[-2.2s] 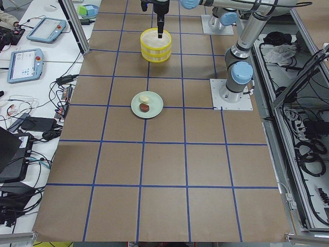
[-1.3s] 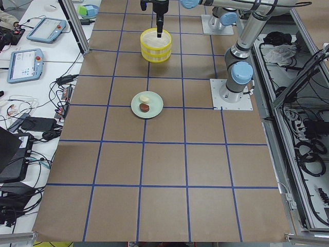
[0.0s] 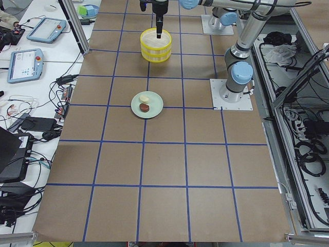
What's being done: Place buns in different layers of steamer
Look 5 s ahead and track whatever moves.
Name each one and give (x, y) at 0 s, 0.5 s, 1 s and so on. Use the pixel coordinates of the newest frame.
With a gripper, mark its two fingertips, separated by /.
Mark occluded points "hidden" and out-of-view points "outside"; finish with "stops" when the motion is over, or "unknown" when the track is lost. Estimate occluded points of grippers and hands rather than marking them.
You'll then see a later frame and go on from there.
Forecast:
yellow steamer layer: (156, 41) (156, 41) (156, 41) (156, 41) (156, 41) (156, 41) (156, 41) (156, 41) (154, 40) (153, 34) (154, 20)
robot's left gripper: (159, 39)/(159, 30) (158, 43)/(158, 33) (157, 46)/(157, 36) (154, 54)/(157, 43) (150, 70)/(154, 59) (147, 81)/(153, 70) (144, 92)/(149, 83) (141, 98)/(147, 90) (140, 101)/(146, 93) (139, 103)/(145, 95) (141, 102)/(144, 98)
robot's right gripper: outside outside outside outside (156, 11)/(158, 4) (156, 27)/(158, 20) (156, 32)/(157, 26) (156, 33)/(157, 30) (156, 31)/(156, 30) (155, 26)/(155, 25) (157, 6)/(157, 6)

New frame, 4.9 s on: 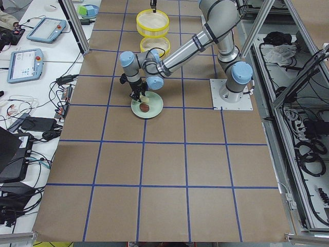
white bun: (144, 99) (144, 99) (142, 81) (139, 60) (144, 51) (150, 44) hidden hidden hidden hidden hidden
yellow steamer layer: (153, 24) (160, 8) (164, 3) (168, 0) (168, 0) (169, 0) (164, 5) (157, 13) (150, 21) (151, 29) (154, 38)
robot's left gripper: (140, 102)/(145, 97) (140, 98)/(141, 97) (136, 81)/(137, 80) (138, 57)/(138, 56) (144, 42)/(145, 41) (150, 42)/(151, 40) (150, 44)/(152, 36) (144, 48)/(147, 38) (138, 62)/(142, 53) (135, 82)/(139, 72) (136, 98)/(142, 87)
robot's right gripper: (155, 12)/(155, 11) outside outside outside outside outside outside outside (150, 6)/(150, 6) (149, 23)/(149, 22) (153, 29)/(153, 28)

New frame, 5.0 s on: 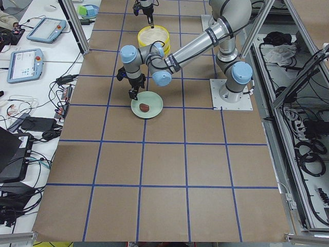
brown bun: (144, 108) (144, 108) (144, 108) (144, 108) (141, 103) (142, 84) (144, 63) (146, 41) (149, 38) (153, 35) (153, 34)
robot's left gripper: (137, 99)/(143, 88) (141, 109)/(147, 98) (141, 113)/(147, 102) (143, 112)/(146, 106) (140, 105)/(142, 103) (137, 89)/(137, 88) (138, 63)/(138, 62) (144, 45)/(144, 44) (152, 35)/(152, 34) (153, 35)/(155, 29) (154, 36)/(156, 25)
robot's right gripper: (153, 29)/(153, 28) (154, 29)/(154, 29) (155, 30)/(155, 29) (156, 31)/(155, 29) (155, 31)/(154, 23) (153, 12)/(153, 4) outside outside stops

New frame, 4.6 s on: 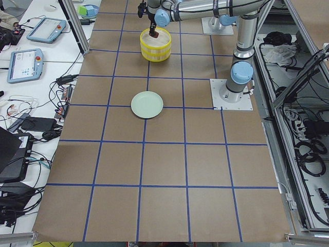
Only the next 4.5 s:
robot's left gripper: (153, 36)/(155, 27) (154, 36)/(156, 26) (149, 42)/(150, 32) (149, 47)/(149, 36) (155, 46)/(154, 36) (156, 44)/(155, 34) stops

